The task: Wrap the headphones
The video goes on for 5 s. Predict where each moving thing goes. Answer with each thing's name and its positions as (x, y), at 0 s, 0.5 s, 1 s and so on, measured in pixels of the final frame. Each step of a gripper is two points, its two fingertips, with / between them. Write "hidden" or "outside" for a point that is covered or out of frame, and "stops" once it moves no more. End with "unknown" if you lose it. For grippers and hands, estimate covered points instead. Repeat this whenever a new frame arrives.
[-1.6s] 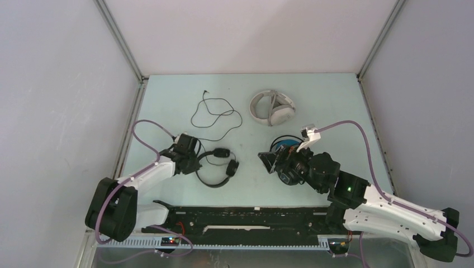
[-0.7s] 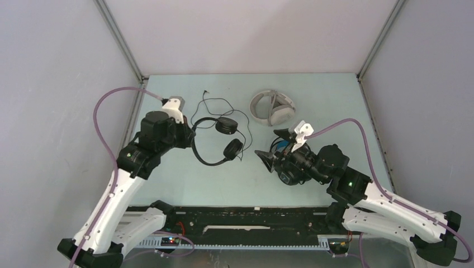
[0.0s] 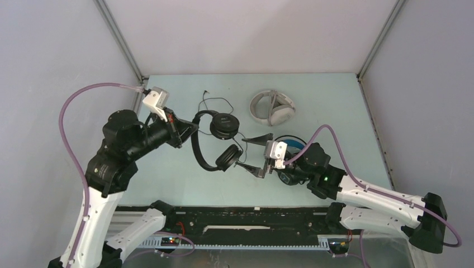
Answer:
black wired headphones: (218, 139) (216, 141) (213, 144) (214, 145) (208, 164) (215, 177) (219, 182) (221, 178) (223, 174) (221, 161) (220, 141)
robot's left gripper: (198, 125)/(198, 125) (204, 124)/(204, 124) (202, 122)/(202, 122) (203, 123)/(203, 123) (208, 134)/(208, 134) (215, 148)/(215, 148) (226, 167)/(226, 167) (216, 162)/(216, 162) (208, 153)/(208, 153) (202, 144)/(202, 144) (199, 127)/(199, 127)
robot's right gripper: (235, 161)/(241, 141) (226, 165)/(230, 145) (224, 172)/(228, 151) (217, 166)/(219, 159) (221, 152)/(221, 152) (225, 145)/(225, 145) (237, 137)/(237, 137) (249, 130)/(249, 130) (251, 136)/(251, 136) (235, 160)/(235, 160) (221, 171)/(221, 171)

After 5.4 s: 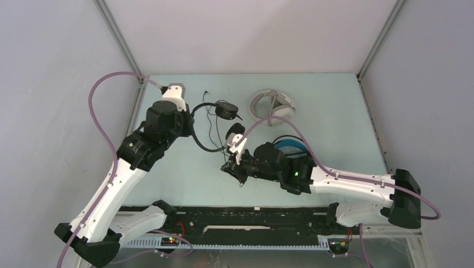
black wired headphones: (218, 127) (218, 125) (218, 124) (216, 123) (216, 123) (216, 123) (216, 123) (216, 124) (217, 125) (206, 121) (193, 117)
robot's left gripper: (192, 120)/(192, 120) (195, 118)/(195, 118) (192, 117)/(192, 117) (190, 116)/(190, 116) (191, 116)/(191, 116) (189, 115)/(189, 115) (189, 116)/(189, 116) (190, 116)/(190, 116) (192, 115)/(192, 115) (179, 107)/(179, 107) (163, 108)/(163, 108)
robot's right gripper: (222, 167)/(222, 167) (226, 165)/(227, 163) (215, 169)/(220, 157) (213, 168)/(218, 157) (218, 165)/(220, 159) (223, 175)/(226, 167) (225, 171)/(233, 154) (213, 171)/(219, 155) (214, 170)/(218, 160) (222, 159)/(222, 159) (230, 154)/(230, 154)

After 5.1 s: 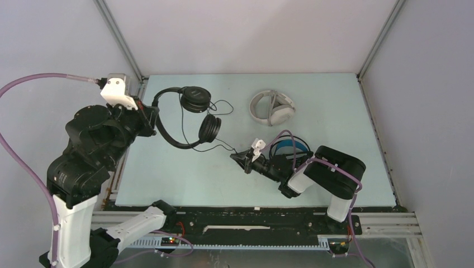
black wired headphones: (190, 116) (177, 113) (179, 116) (201, 141) (219, 166) (219, 172) (218, 167) (221, 167) (224, 171) (224, 167) (218, 153)
robot's left gripper: (159, 107)/(159, 107) (142, 105)/(142, 105) (138, 107)/(138, 107) (179, 127)/(179, 127) (203, 150)/(203, 150) (202, 150)/(202, 150) (201, 144)/(201, 144) (205, 144)/(205, 144) (210, 147)/(210, 147) (208, 147)/(208, 147) (200, 139)/(200, 139)
robot's right gripper: (230, 154)/(230, 154) (232, 153)/(232, 153) (234, 150)/(234, 150) (243, 139)/(243, 139) (248, 126)/(248, 126) (249, 125)/(249, 125) (246, 131)/(246, 131) (242, 128)/(242, 128) (241, 125)/(241, 125) (242, 124)/(242, 124) (228, 149)/(228, 149)

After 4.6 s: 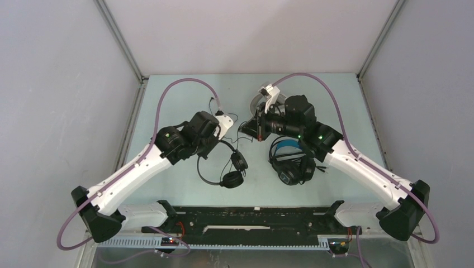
black wired headphones: (224, 165) (216, 148) (210, 129) (210, 123) (211, 122) (211, 121) (210, 121) (209, 120) (207, 118) (200, 114) (196, 115)
robot's left gripper: (207, 146)/(207, 146) (196, 136)/(196, 136) (185, 121)/(185, 121) (185, 116)/(185, 116) (185, 115)/(185, 115) (184, 117)/(184, 117) (182, 116)/(182, 116) (182, 115)/(182, 115) (180, 111)/(180, 111) (174, 108)/(174, 108) (168, 108)/(168, 108)
robot's right gripper: (239, 129)/(239, 129) (224, 152)/(224, 152) (216, 155)/(216, 155) (210, 152)/(210, 152) (215, 147)/(215, 147) (219, 148)/(221, 146) (212, 153)/(218, 141) (208, 157)/(212, 145) (210, 155)/(211, 152) (220, 153)/(220, 153) (231, 148)/(231, 148)

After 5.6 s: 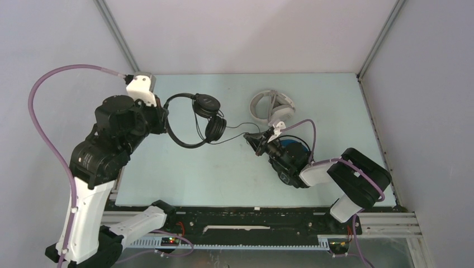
black wired headphones: (198, 119) (207, 137) (217, 156) (220, 158) (221, 150) (221, 142) (225, 138) (224, 135) (225, 128) (227, 120) (228, 115)
robot's left gripper: (168, 110)/(168, 110) (196, 129)/(196, 129) (207, 140)/(207, 140) (203, 134)/(203, 134) (203, 133)/(203, 133) (202, 127)/(202, 127) (204, 126)/(204, 126) (201, 124)/(201, 124) (198, 114)/(198, 114) (198, 107)/(198, 107) (200, 104)/(200, 104)
robot's right gripper: (245, 133)/(245, 133) (247, 126)/(247, 126) (248, 119)/(248, 119) (242, 136)/(242, 136) (226, 150)/(226, 150) (223, 151)/(223, 151) (227, 148)/(227, 148) (226, 149)/(228, 147) (231, 161)/(237, 150) (225, 163)/(235, 144) (217, 163)/(225, 145)

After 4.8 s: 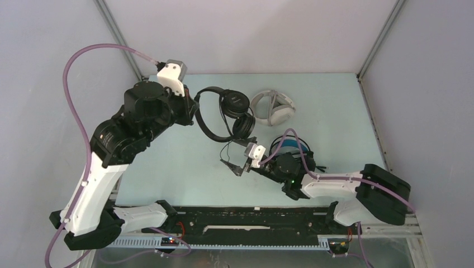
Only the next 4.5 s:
black wired headphones: (228, 115) (227, 115) (227, 116) (215, 119) (213, 129) (217, 145) (222, 160) stops
robot's left gripper: (198, 104)/(198, 104) (200, 105)/(200, 105) (198, 106)/(198, 106) (184, 105)/(184, 105) (183, 115)/(183, 115) (182, 119)/(182, 119) (199, 138)/(199, 138) (204, 145)/(204, 145) stops
robot's right gripper: (220, 159)/(230, 140) (214, 168)/(220, 152) (213, 162)/(213, 160) (231, 148)/(231, 148) (242, 137)/(242, 137) (250, 130)/(250, 130) (249, 129)/(249, 129) (245, 119)/(245, 119) (238, 136)/(238, 136) (225, 155)/(225, 155)

